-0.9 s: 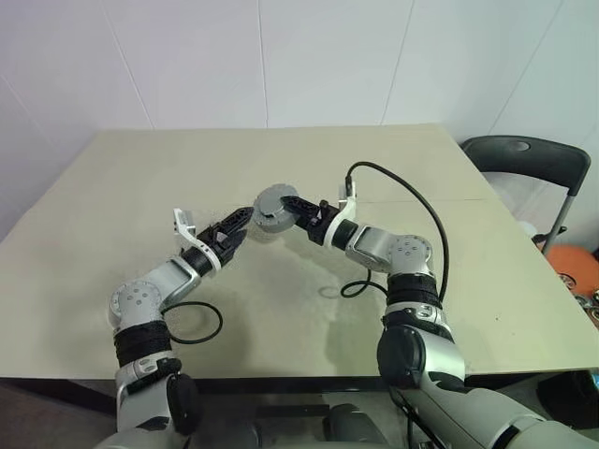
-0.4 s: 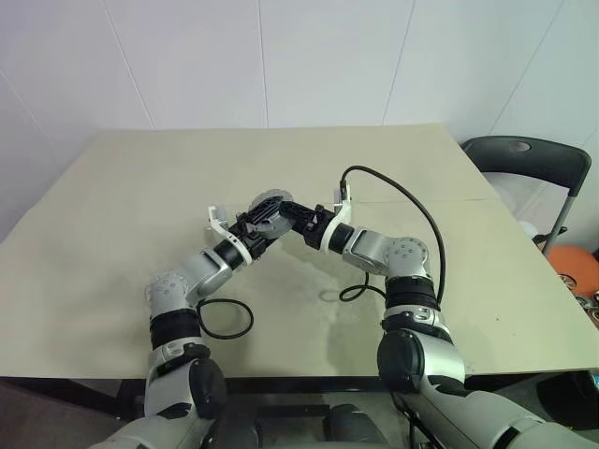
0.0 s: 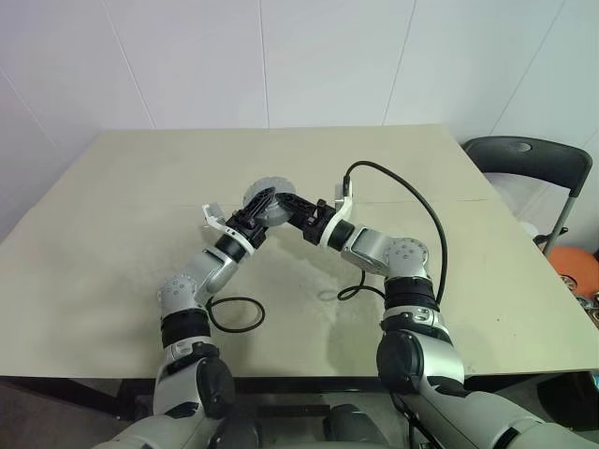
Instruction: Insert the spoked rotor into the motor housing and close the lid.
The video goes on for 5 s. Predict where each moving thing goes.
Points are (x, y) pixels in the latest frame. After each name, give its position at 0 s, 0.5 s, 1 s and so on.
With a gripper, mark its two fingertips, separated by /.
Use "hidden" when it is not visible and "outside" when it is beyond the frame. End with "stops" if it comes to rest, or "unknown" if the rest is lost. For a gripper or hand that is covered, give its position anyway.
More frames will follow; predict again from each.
round gray motor housing: (270, 201) (272, 199) (238, 192) (174, 218) (177, 226) (177, 234) (182, 238) stops
left gripper: (274, 188)/(271, 210) (277, 185)/(274, 208) (237, 178)/(238, 199) (174, 202)/(177, 222) (178, 210)/(180, 229) (180, 207)/(182, 236) (194, 232)/(190, 252) (229, 220)/(204, 227) (252, 204)/(220, 196) (262, 219)/(234, 198) (268, 234)/(242, 209)
right gripper: (275, 195)/(280, 213) (278, 193)/(283, 212) (269, 193)/(278, 213) (266, 195)/(277, 213) (263, 197)/(274, 216) (263, 199)/(275, 217) (262, 203)/(275, 220) (293, 195)/(315, 197) (316, 192)/(342, 181) (324, 221)/(348, 202) (330, 218)/(355, 198)

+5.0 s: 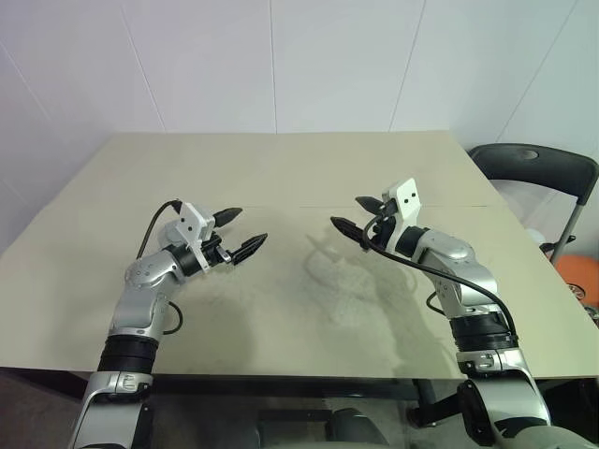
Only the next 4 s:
right gripper: (330, 218)/(355, 198) (332, 210)/(358, 192) (333, 208)/(359, 189) (334, 206)/(360, 186) (333, 206)/(359, 186) (329, 209)/(355, 188) (326, 220)/(350, 198) stops

